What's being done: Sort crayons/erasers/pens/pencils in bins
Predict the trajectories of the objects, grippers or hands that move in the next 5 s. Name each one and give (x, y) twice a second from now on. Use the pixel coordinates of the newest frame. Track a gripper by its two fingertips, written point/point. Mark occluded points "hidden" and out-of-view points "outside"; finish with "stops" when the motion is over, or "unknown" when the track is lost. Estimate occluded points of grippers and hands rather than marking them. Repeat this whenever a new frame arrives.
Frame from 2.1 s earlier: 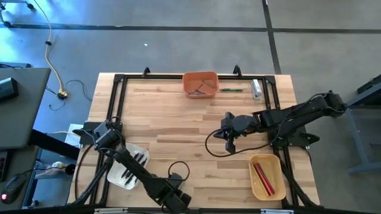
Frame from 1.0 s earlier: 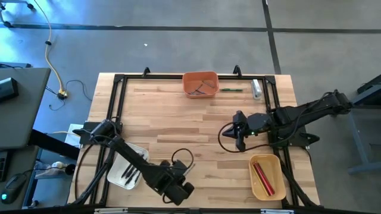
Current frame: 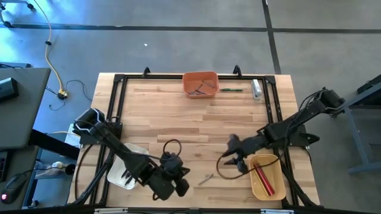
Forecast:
grey crayon: (206, 180) hidden hidden hidden hidden hidden hidden hidden hidden (201, 83) (201, 83)
robot's left gripper: (189, 170)/(189, 170) (181, 172)/(181, 172) (177, 173)/(177, 173) (176, 174)/(176, 174) (169, 156)/(169, 156) (167, 136)/(167, 136) (169, 121)/(169, 121) (169, 112)/(169, 112) stops
robot's right gripper: (224, 163)/(223, 157) (217, 182)/(213, 175) (211, 185)/(209, 179) (209, 178)/(209, 177) (205, 171)/(205, 170) (197, 127)/(197, 127) (205, 83)/(205, 82) (203, 84)/(203, 83) (202, 81)/(203, 78) (214, 74)/(214, 74) (232, 92)/(232, 92)

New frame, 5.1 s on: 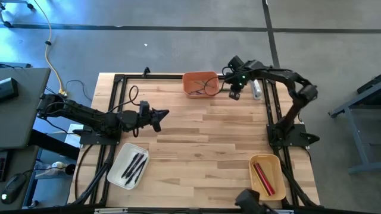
green pen: (231, 90) (231, 90) (231, 90) (231, 90) (231, 84) (226, 76) (209, 80) (192, 95) (187, 97) (186, 99) (185, 101)
robot's left gripper: (169, 111)/(169, 111) (169, 111)/(169, 111) (169, 111)/(169, 111) (169, 111)/(169, 111) (169, 111)/(169, 111) (170, 109)/(170, 109) (172, 111)/(172, 111) (175, 106)/(175, 108) (176, 109)/(176, 112) (188, 107)/(188, 111) (191, 107)/(191, 108)
robot's right gripper: (231, 92)/(231, 92) (227, 92)/(228, 88) (227, 92)/(227, 87) (227, 91)/(228, 90) (228, 88)/(228, 87) (225, 72)/(226, 71) (206, 74)/(207, 73) (192, 89)/(192, 89) (187, 93)/(187, 92) stops

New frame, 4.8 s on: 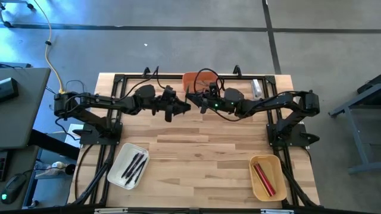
green pen: (186, 100) (185, 102) (164, 121) (143, 141) (132, 157) (133, 165) (137, 169) stops
robot's left gripper: (191, 106)/(191, 109) (191, 108)/(191, 108) (175, 116)/(175, 116) (146, 148)/(146, 148) (129, 162)/(130, 162) (130, 170)/(131, 171) (128, 169)/(131, 171) (136, 149)/(136, 149) (154, 130)/(154, 130) (159, 114)/(159, 114) (158, 106)/(158, 106)
robot's right gripper: (186, 95)/(186, 95) (187, 93)/(188, 91) (200, 76)/(202, 72) (204, 68)/(205, 68) (205, 68)/(205, 68) (205, 68)/(205, 68) (205, 68)/(205, 68) (206, 69)/(206, 69) (207, 80)/(207, 80) (225, 90)/(225, 90) (236, 99)/(236, 99)

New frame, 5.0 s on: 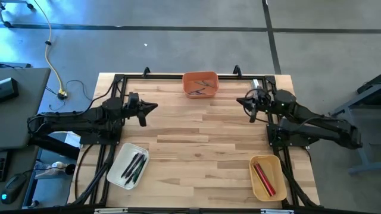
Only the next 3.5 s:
robot's left gripper: (158, 106)/(158, 106) (157, 105)/(157, 105) (154, 106)/(154, 106) (149, 108)/(149, 108) (148, 103)/(148, 103) stops
robot's right gripper: (236, 99)/(236, 99) (241, 104)/(241, 104) (242, 107)/(242, 107) (242, 106)/(242, 106) (242, 102)/(242, 102) stops

